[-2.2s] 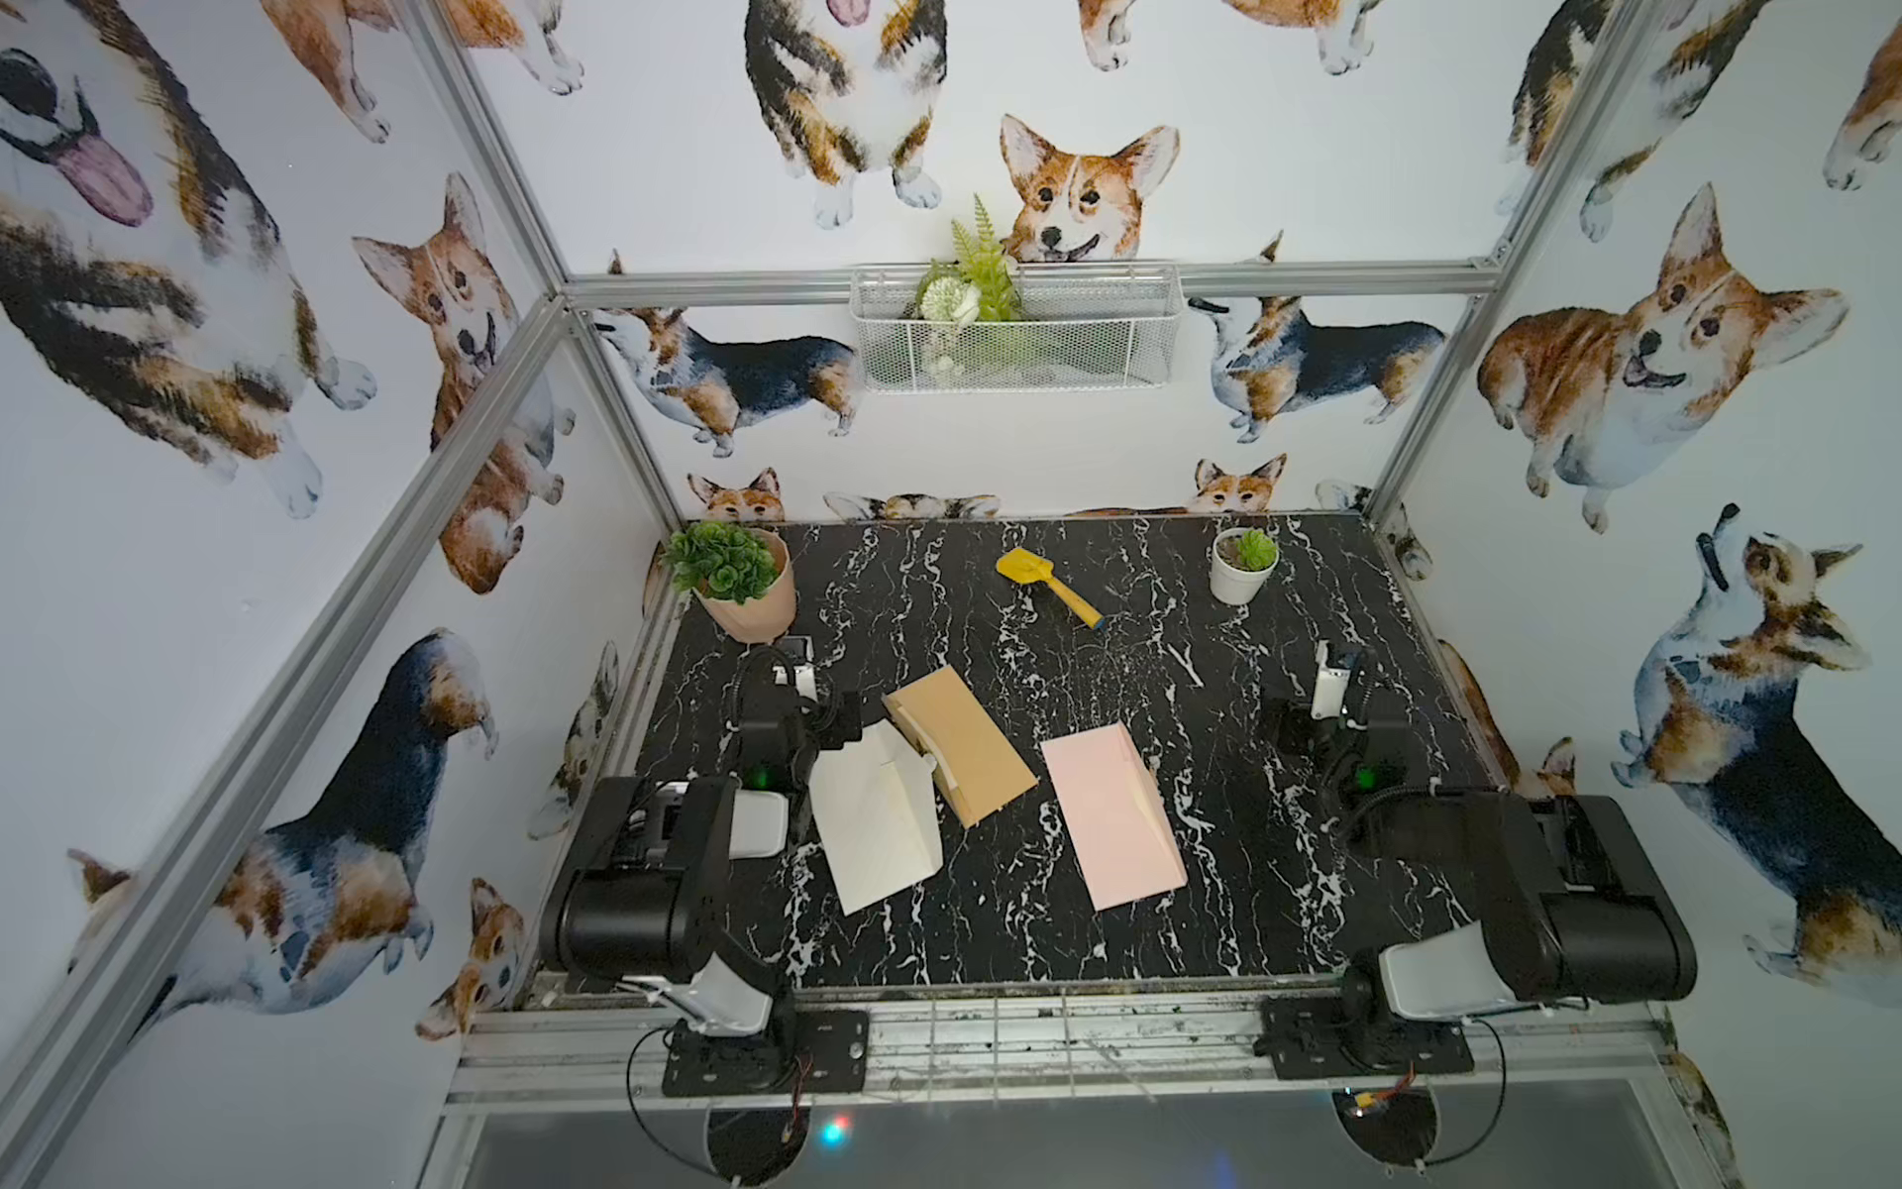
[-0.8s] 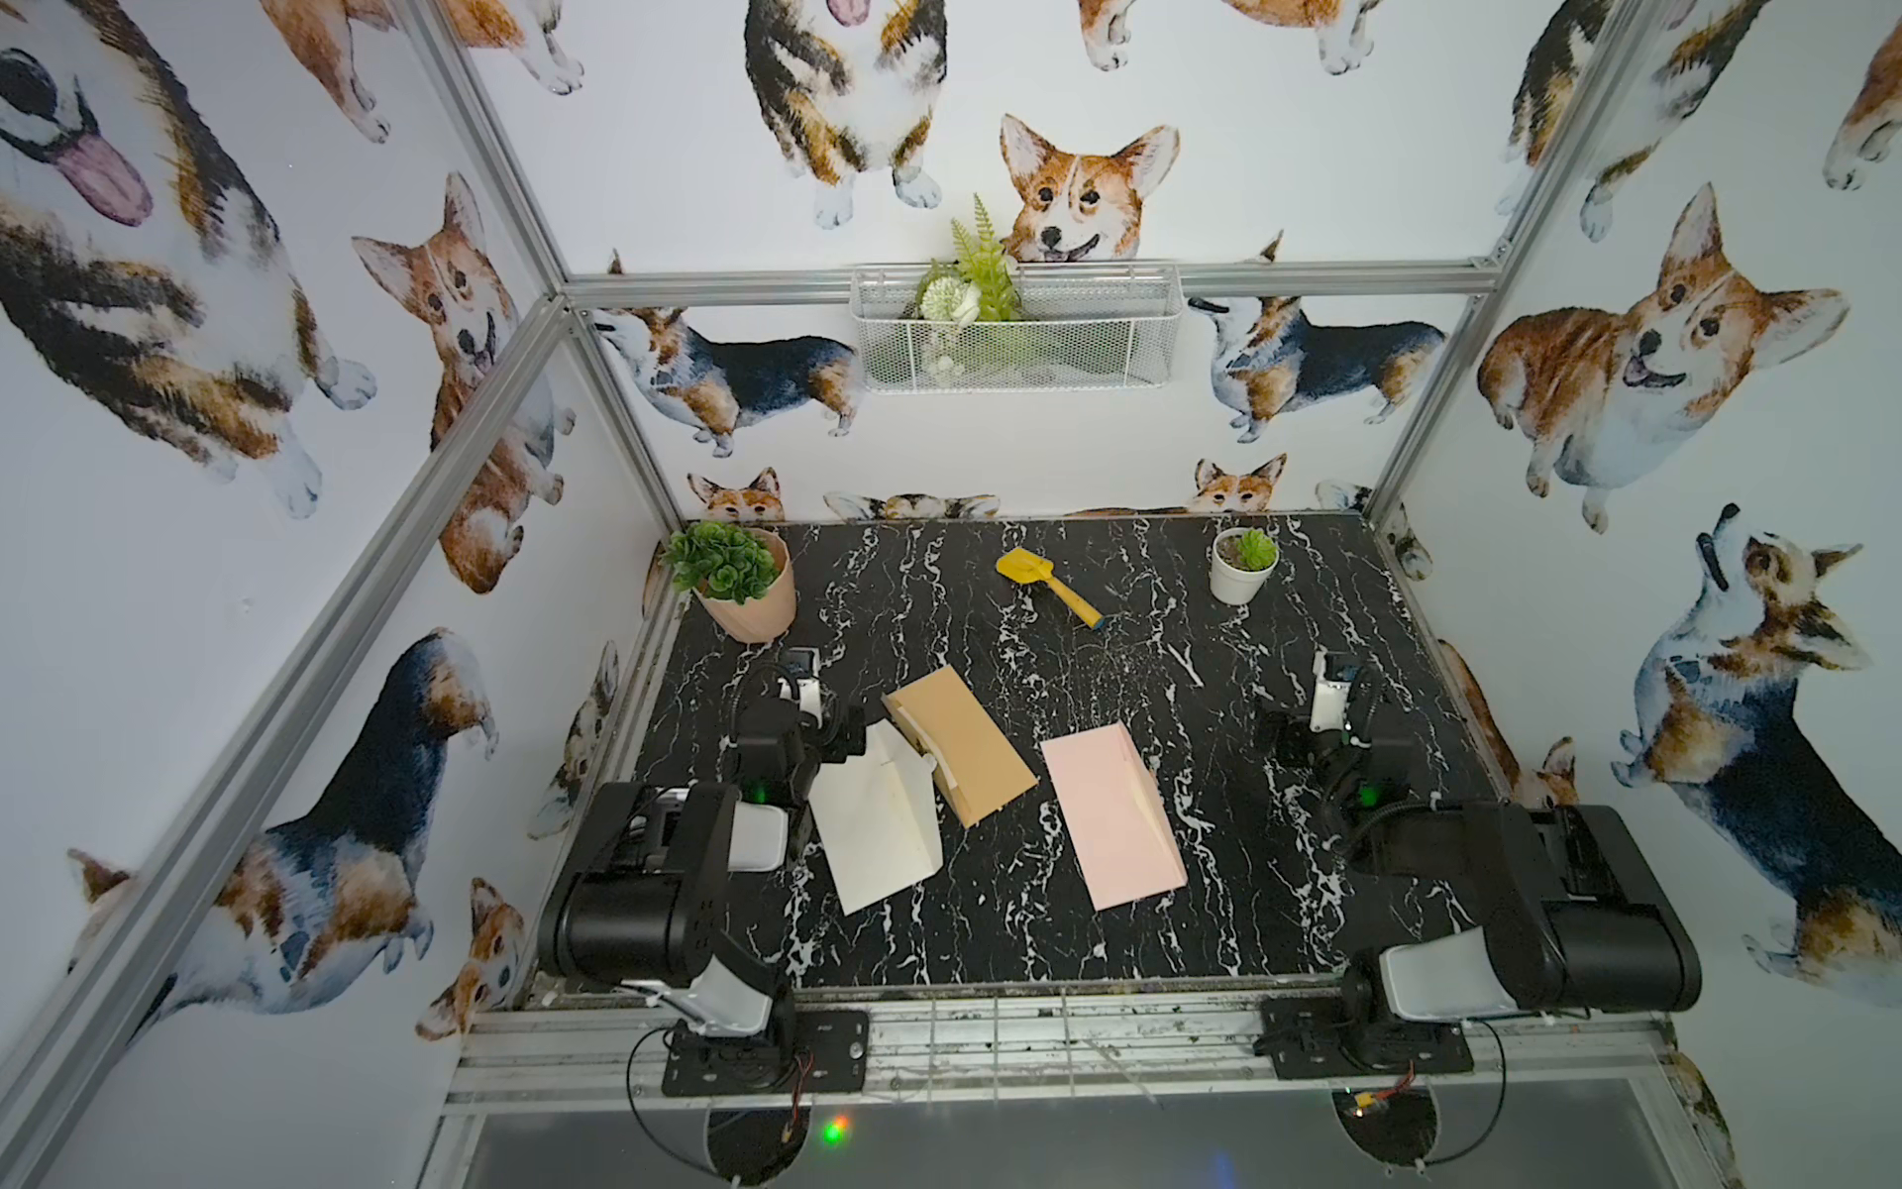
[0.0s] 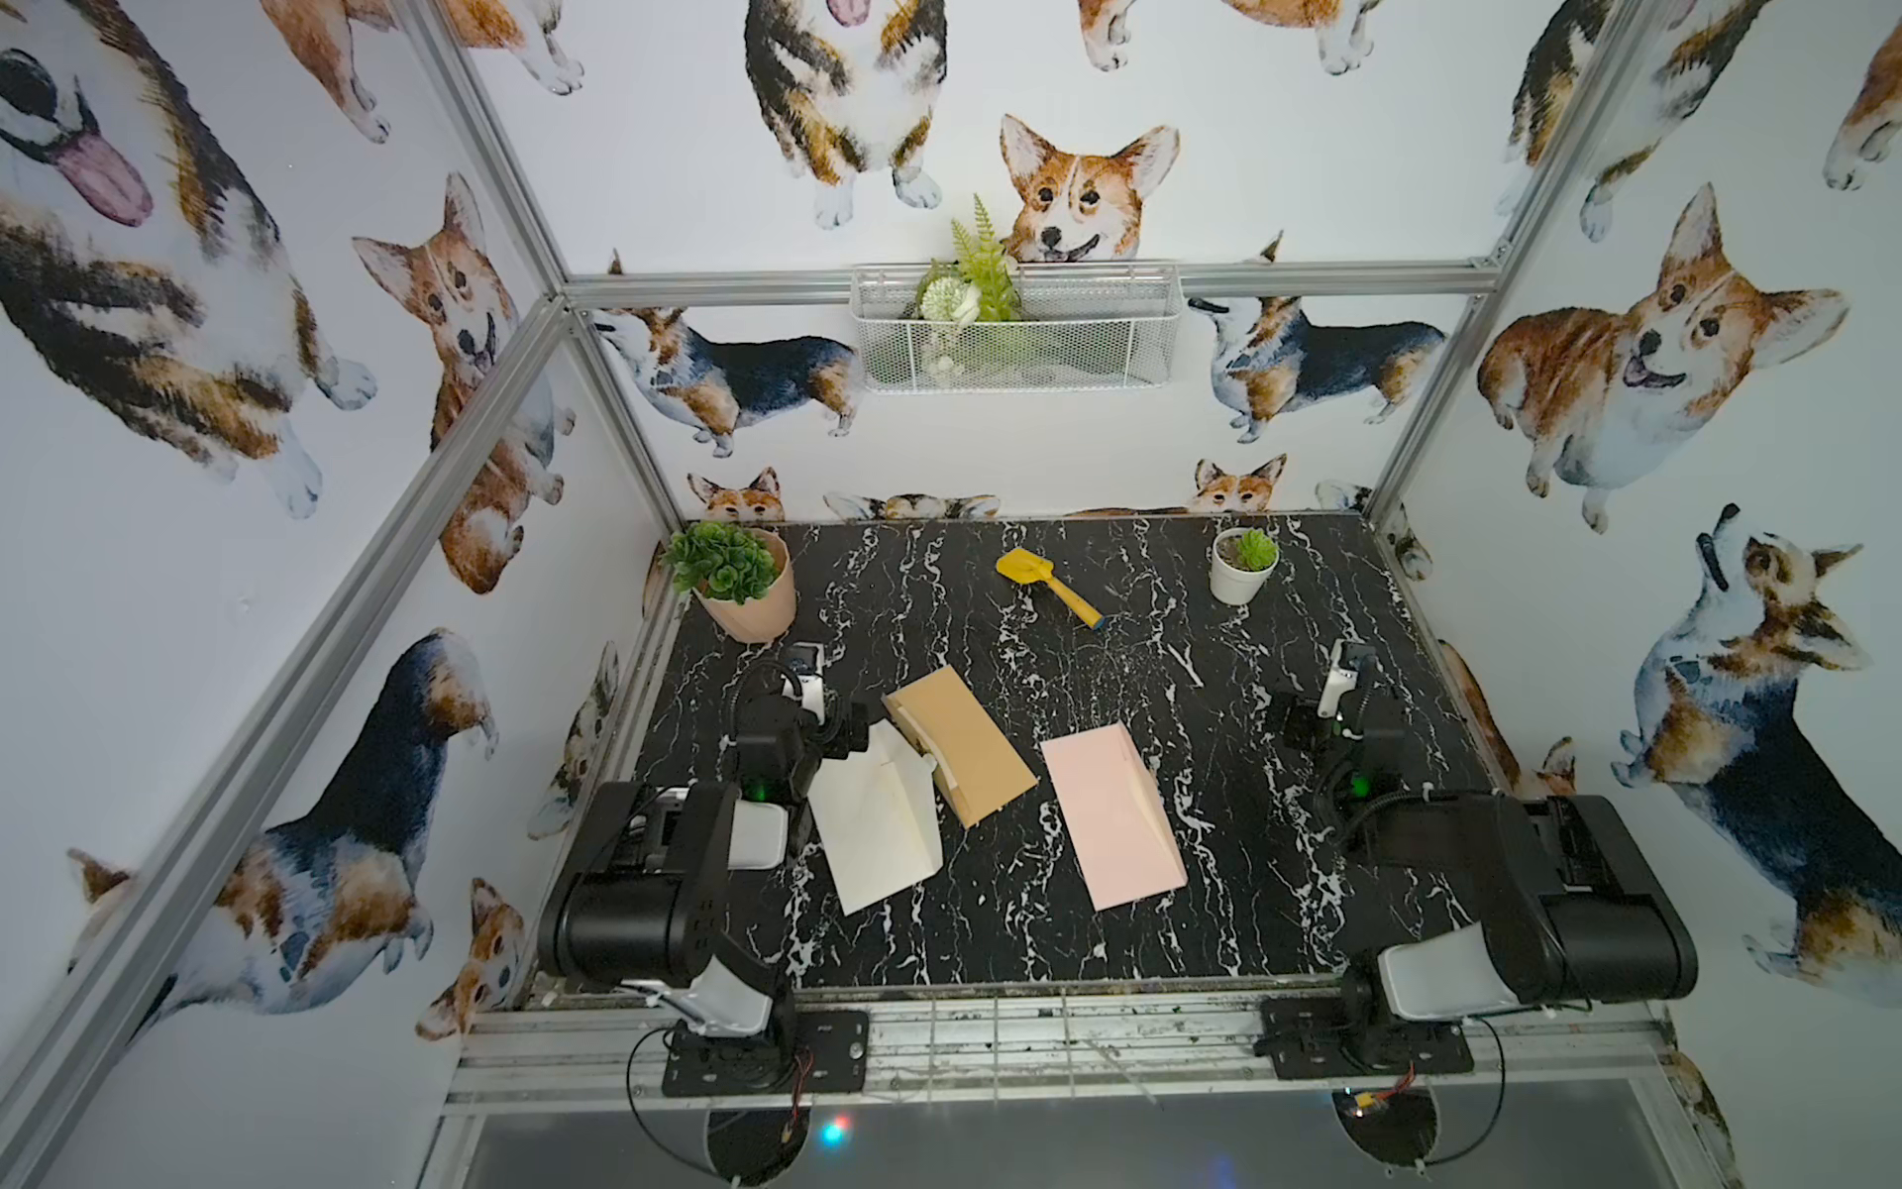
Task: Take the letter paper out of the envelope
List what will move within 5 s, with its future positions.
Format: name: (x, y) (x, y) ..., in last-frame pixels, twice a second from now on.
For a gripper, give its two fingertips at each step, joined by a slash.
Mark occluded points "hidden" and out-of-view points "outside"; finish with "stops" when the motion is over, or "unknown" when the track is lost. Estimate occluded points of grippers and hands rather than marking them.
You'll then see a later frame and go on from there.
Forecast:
pink envelope: (1112, 814) (1112, 814) (1112, 814) (1112, 814) (1112, 814) (1112, 814) (1110, 813) (1109, 790) (1111, 737) (1107, 703) (1095, 700)
robot's left gripper: (791, 682)/(861, 689) (790, 680)/(860, 686) (790, 680)/(860, 687) (790, 680)/(860, 687) (785, 679)/(855, 684) (782, 631)/(860, 630) (942, 694)/(1009, 710) (936, 690)/(1003, 698) (978, 695)/(1025, 705) (1025, 680)/(1041, 688) (1023, 691)/(1045, 706)
robot's right gripper: (1281, 679)/(1355, 692) (1283, 680)/(1358, 693) (1284, 680)/(1358, 693) (1284, 680)/(1358, 693) (1197, 621)/(1266, 610) (1166, 815)/(1222, 804) (1153, 854)/(1209, 846) (1144, 810)/(1145, 810) (1168, 750)/(1169, 749) (1146, 742)/(1147, 741) (1135, 730)/(1135, 729)

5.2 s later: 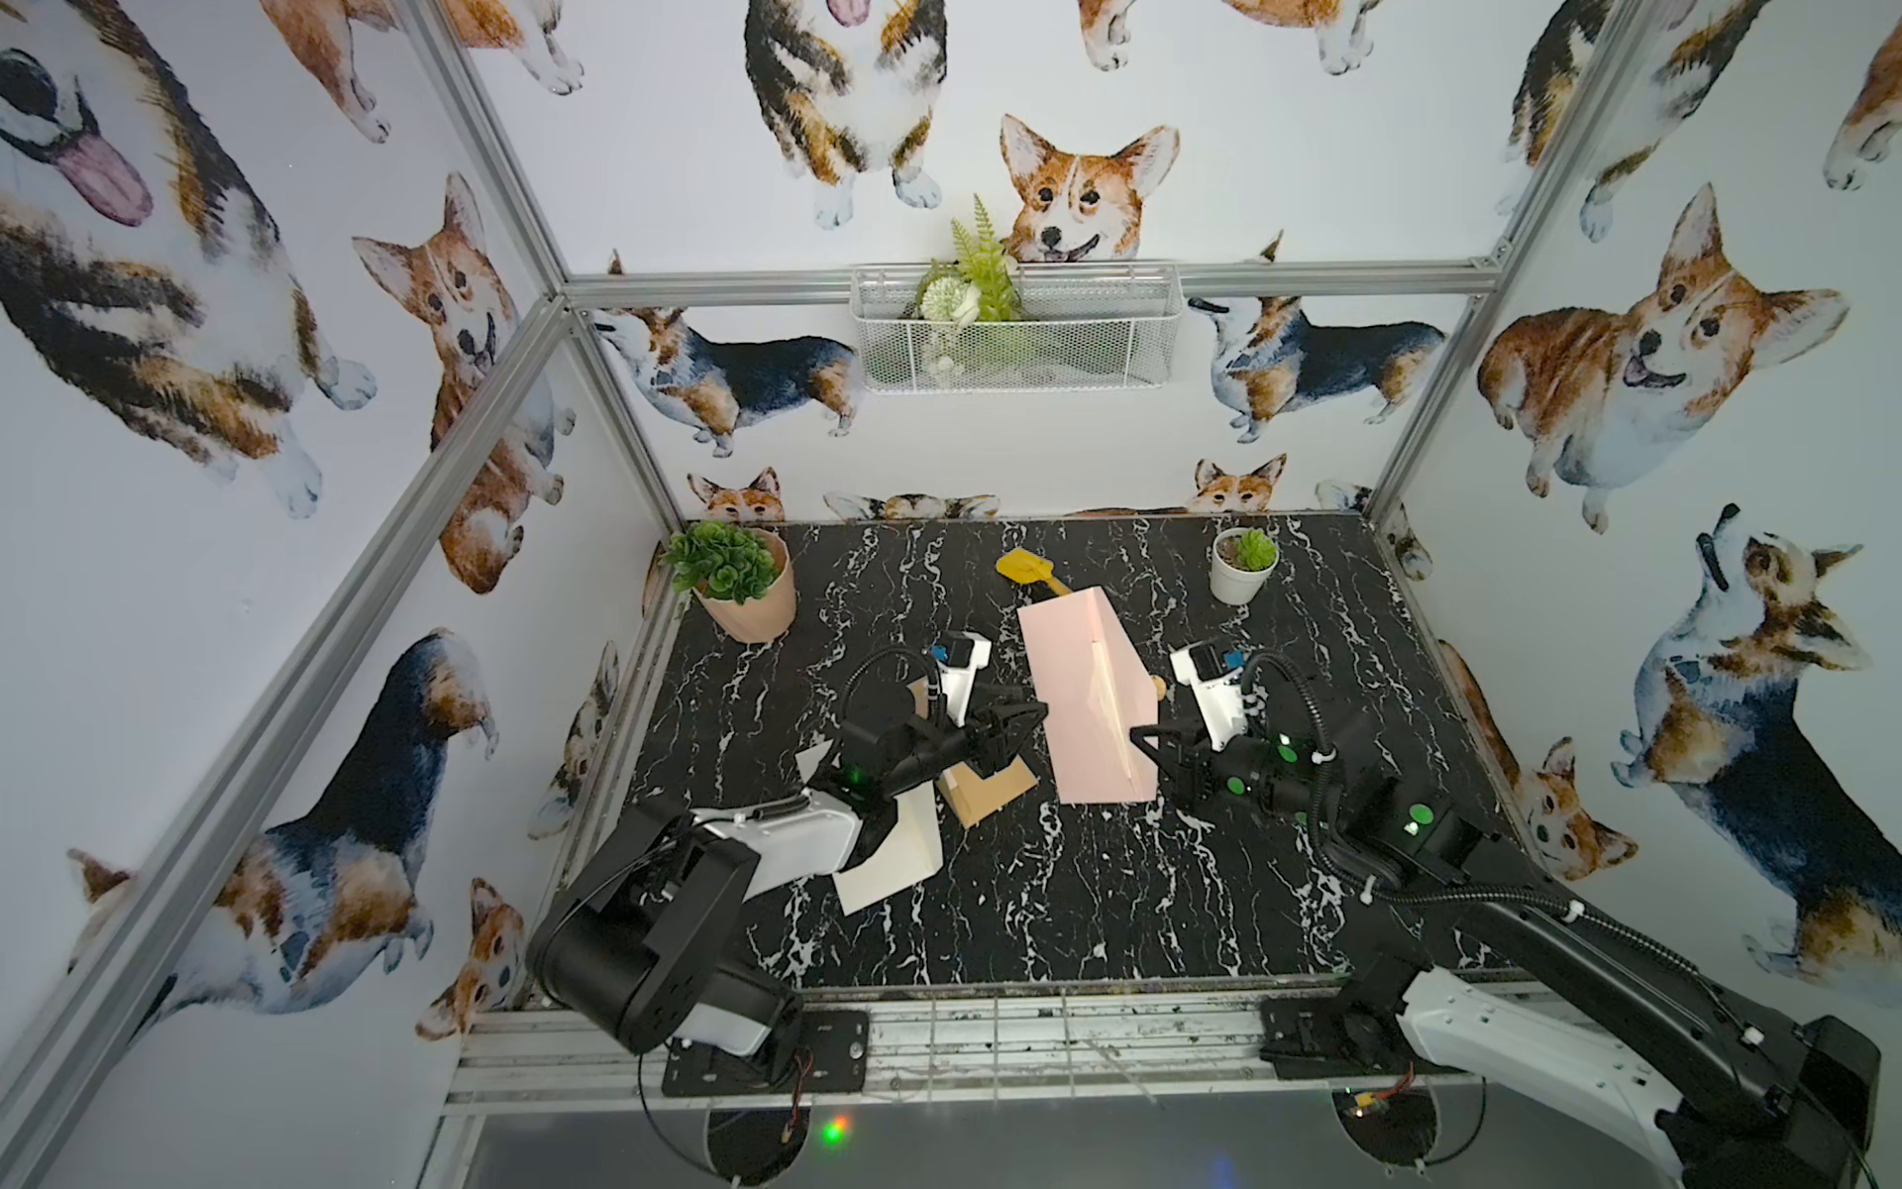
robot's left gripper: (1023, 691)/(1046, 708) (1032, 688)/(1052, 706) (1041, 696)/(1041, 696) (1040, 697)/(1041, 698) (1039, 698)/(1039, 698) (1056, 711)/(1056, 712) stops

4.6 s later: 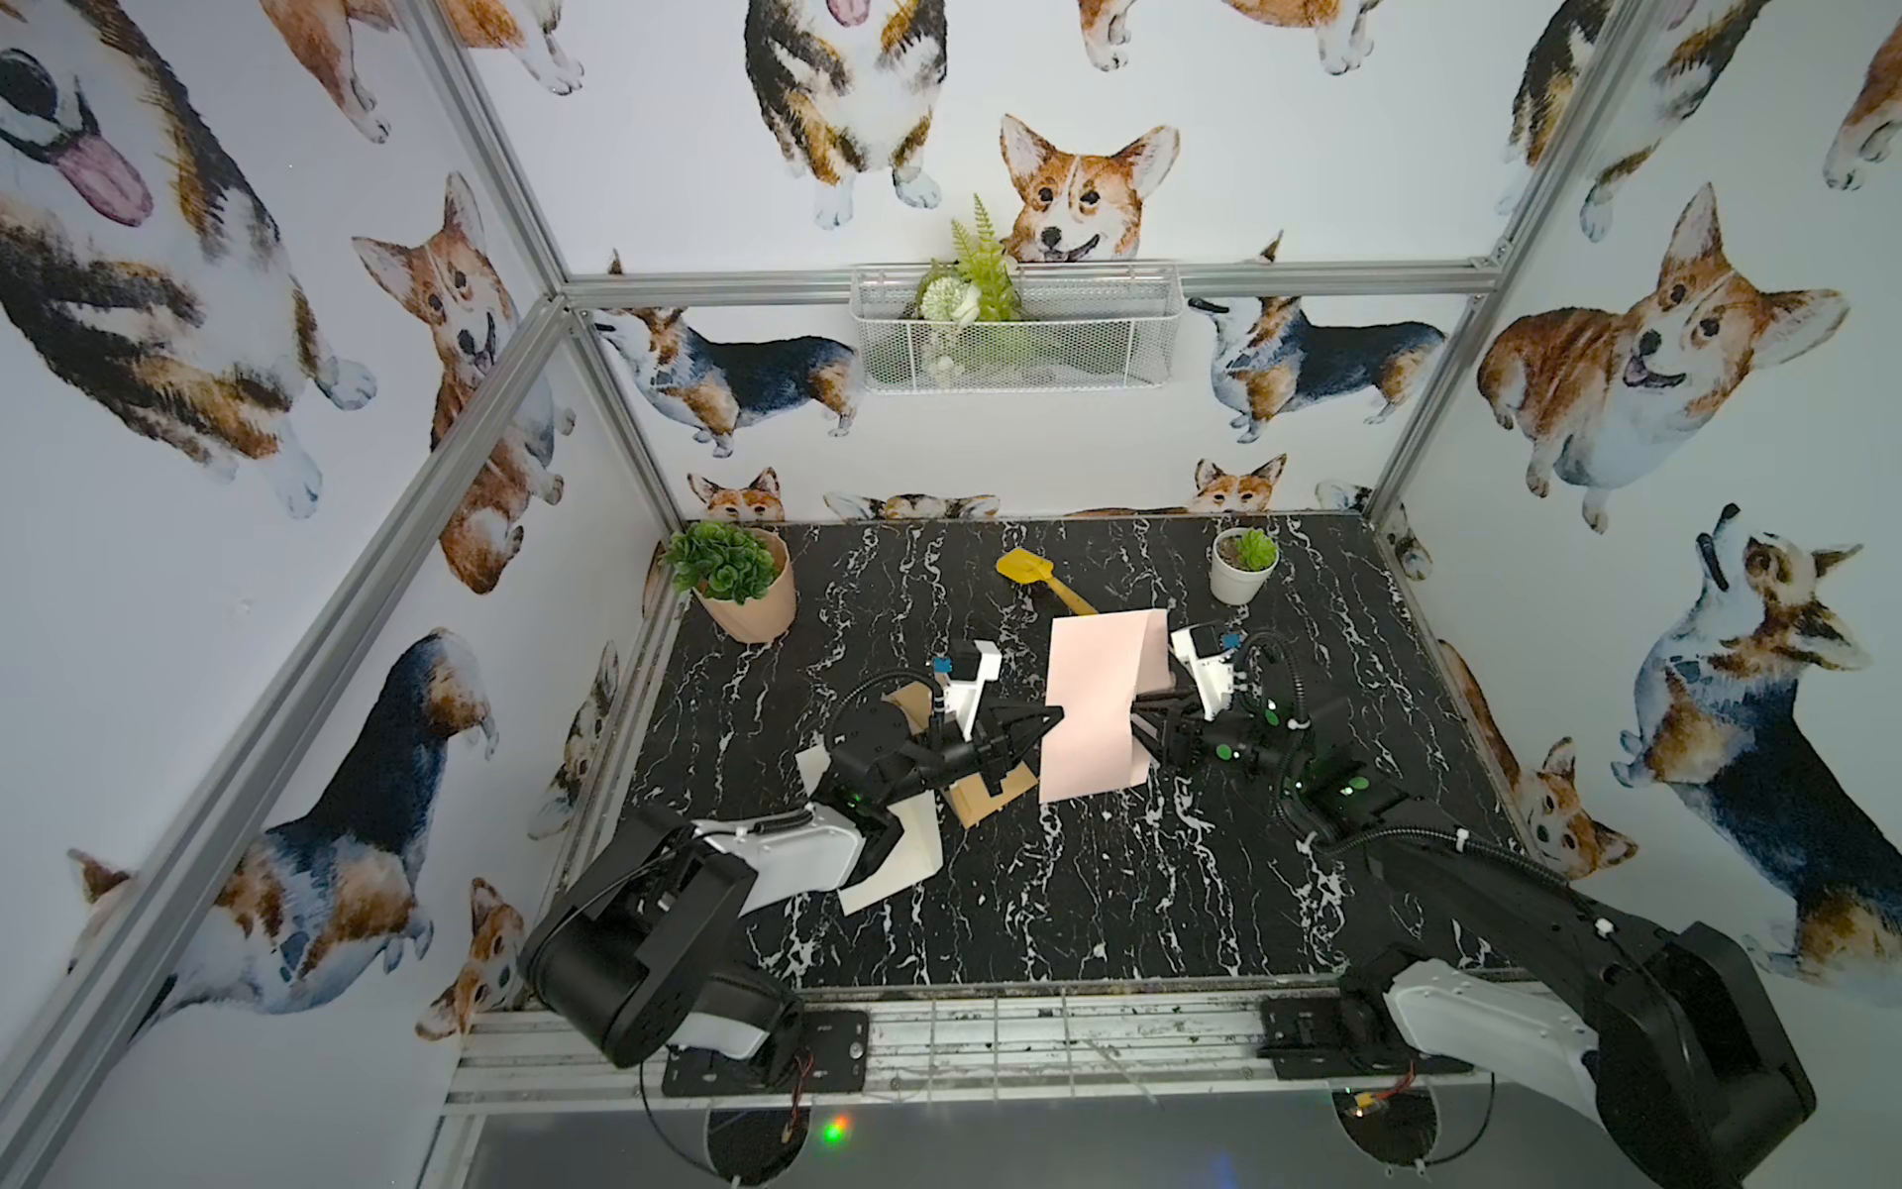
pink envelope: (1103, 704) (1083, 695) (1063, 685) (1051, 678) (1074, 688) (1100, 693) (1109, 687) (1159, 683) (1272, 681) stops
cream letter paper: hidden hidden (1156, 737) (1156, 783) (1156, 803) stops
robot's left gripper: (1061, 711)/(1062, 712) (1062, 709)/(1062, 710) (1038, 701)/(1038, 701) (997, 693)/(997, 693) (1026, 701)/(1026, 701) (1054, 706)/(1054, 706) (1052, 698)/(1053, 698) (1030, 688)/(1035, 693) (1012, 692)/(1018, 696) stops
robot's right gripper: (1114, 711)/(1128, 704) (1137, 703)/(1138, 703) (1205, 696)/(1205, 695) (1188, 771)/(1190, 772) (1171, 758)/(1202, 760) (1133, 752)/(1159, 748) (1152, 738)/(1153, 737) (1228, 706)/(1228, 706) (1274, 722)/(1275, 722) (1293, 734)/(1294, 735) (1318, 736)/(1327, 744)

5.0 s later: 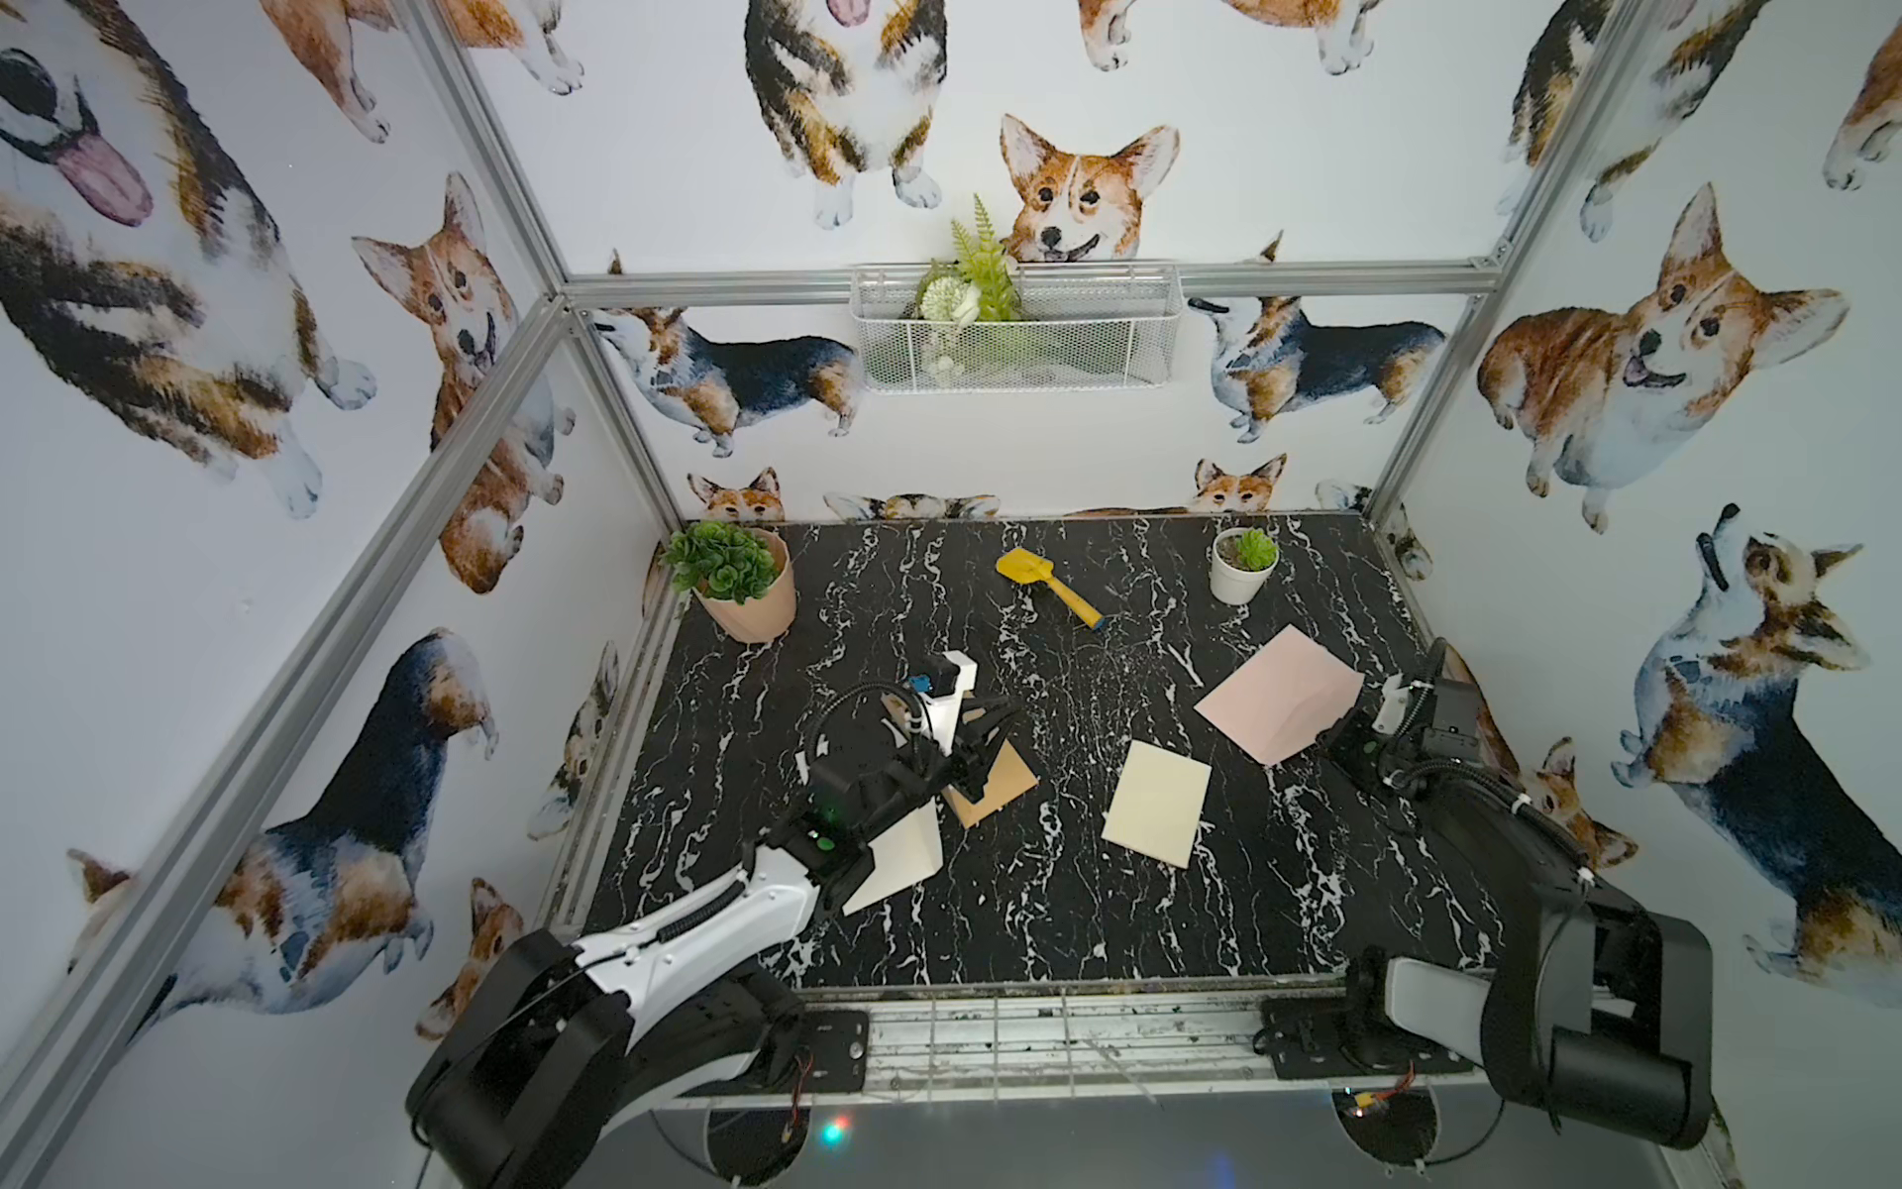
robot's left gripper: (1008, 698)/(1020, 707) (1009, 701)/(1025, 713) (1008, 700)/(1025, 714) (1006, 699)/(1024, 712) (1005, 699)/(1025, 713) (1016, 709)/(1035, 723) (1083, 720)/(1098, 735) (1127, 764)/(1141, 776) (1118, 781)/(1140, 795) (1128, 786)/(1148, 800) (1134, 798)/(1151, 810)
robot's right gripper: (1318, 736)/(1327, 744) (1332, 745)/(1344, 755) (1323, 734)/(1376, 780) (1321, 735)/(1380, 786) (1307, 735)/(1368, 778) (1251, 735)/(1324, 754) (1189, 783)/(1263, 790) (1172, 794)/(1240, 805) (1177, 789)/(1241, 807) (1170, 781)/(1231, 800) (1152, 759)/(1203, 779)

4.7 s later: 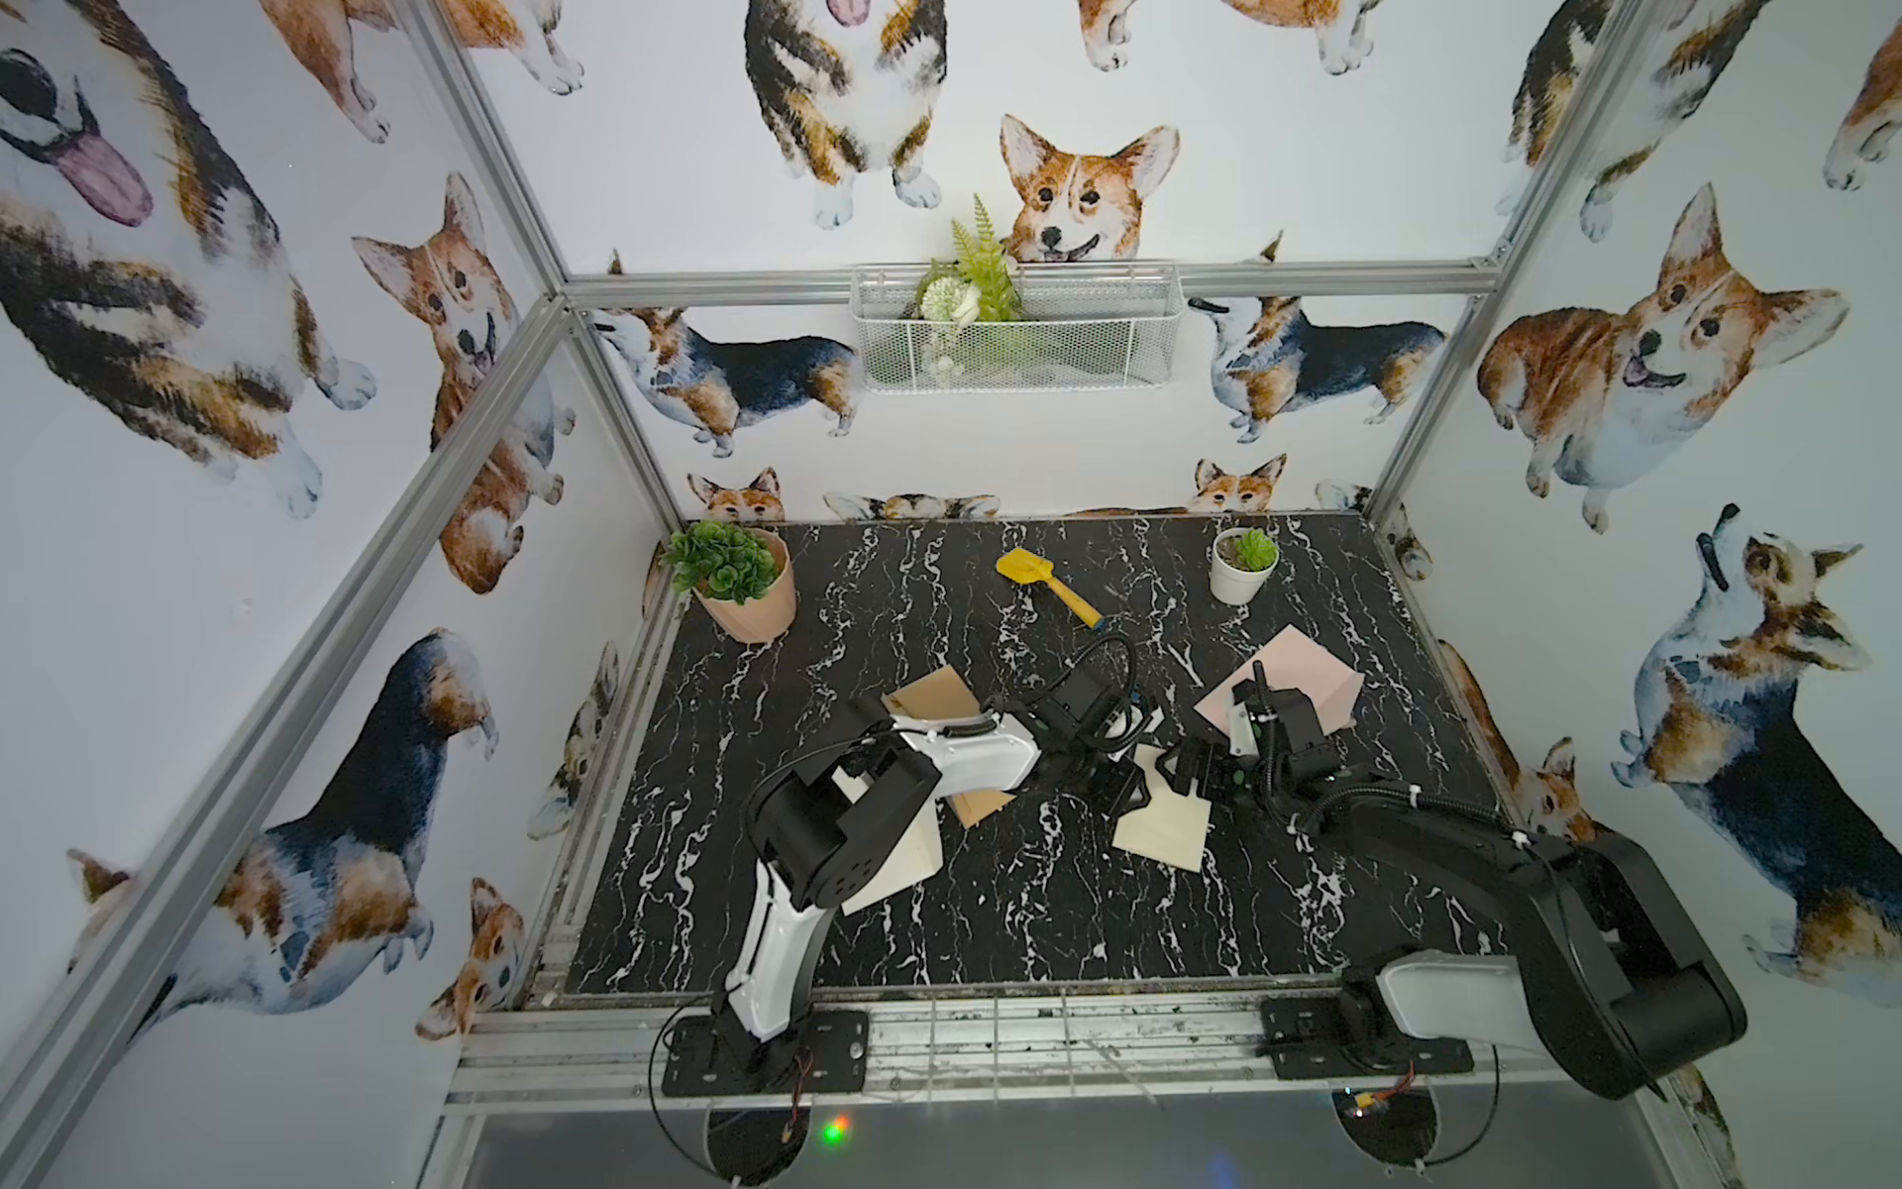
robot's left gripper: (1130, 789)/(1149, 803) (1139, 802)/(1156, 813) (1134, 787)/(1153, 799) (1102, 776)/(1130, 792) (1119, 777)/(1146, 792) (1129, 782)/(1151, 793) (1120, 824)/(1155, 838) (1149, 838)/(1183, 852) (1150, 836)/(1183, 847) (1143, 831)/(1177, 841) (1135, 826)/(1170, 834)
robot's right gripper: (1158, 765)/(1212, 784) (1146, 760)/(1197, 779) (1139, 761)/(1192, 779) (1166, 776)/(1228, 792) (1172, 807)/(1237, 822) (1154, 787)/(1213, 803) (1158, 794)/(1216, 812) (1165, 800)/(1220, 821) (1163, 792)/(1215, 816) (1155, 785)/(1206, 808) (1149, 780)/(1199, 802)

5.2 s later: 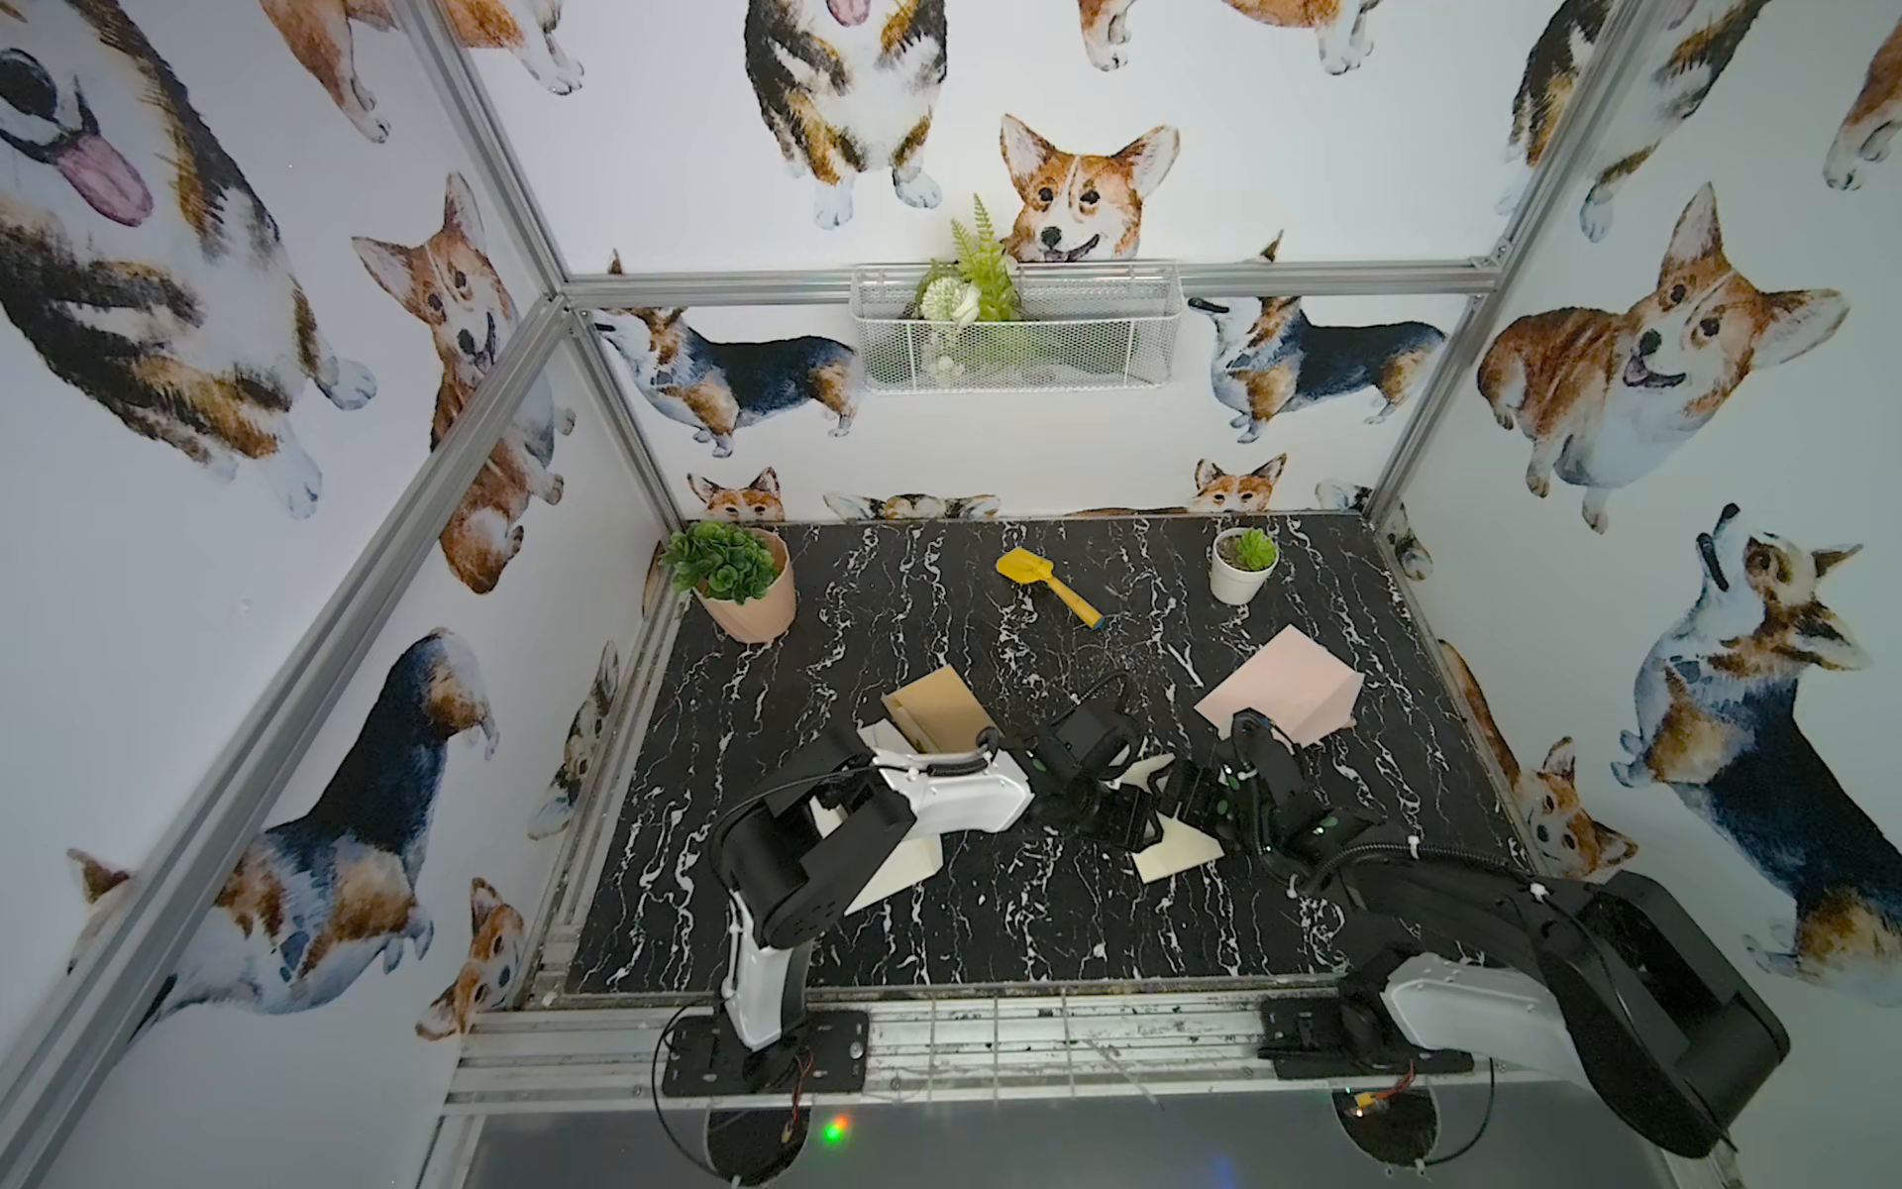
robot's left gripper: (1131, 827)/(1166, 835) (1142, 808)/(1174, 813) (1115, 811)/(1153, 815) (1112, 821)/(1144, 822) (1131, 816)/(1163, 817) (1140, 804)/(1173, 804) (1143, 799)/(1176, 798) (1122, 754)/(1155, 757) (1134, 770)/(1166, 774) stops
robot's right gripper: (1146, 783)/(1195, 807) (1162, 788)/(1203, 810) (1186, 834)/(1200, 840) (1219, 841)/(1223, 843) (1195, 851)/(1199, 853) (1183, 850)/(1187, 851) (1190, 852)/(1193, 853) (1209, 833)/(1212, 835) (1190, 814)/(1192, 816) stops

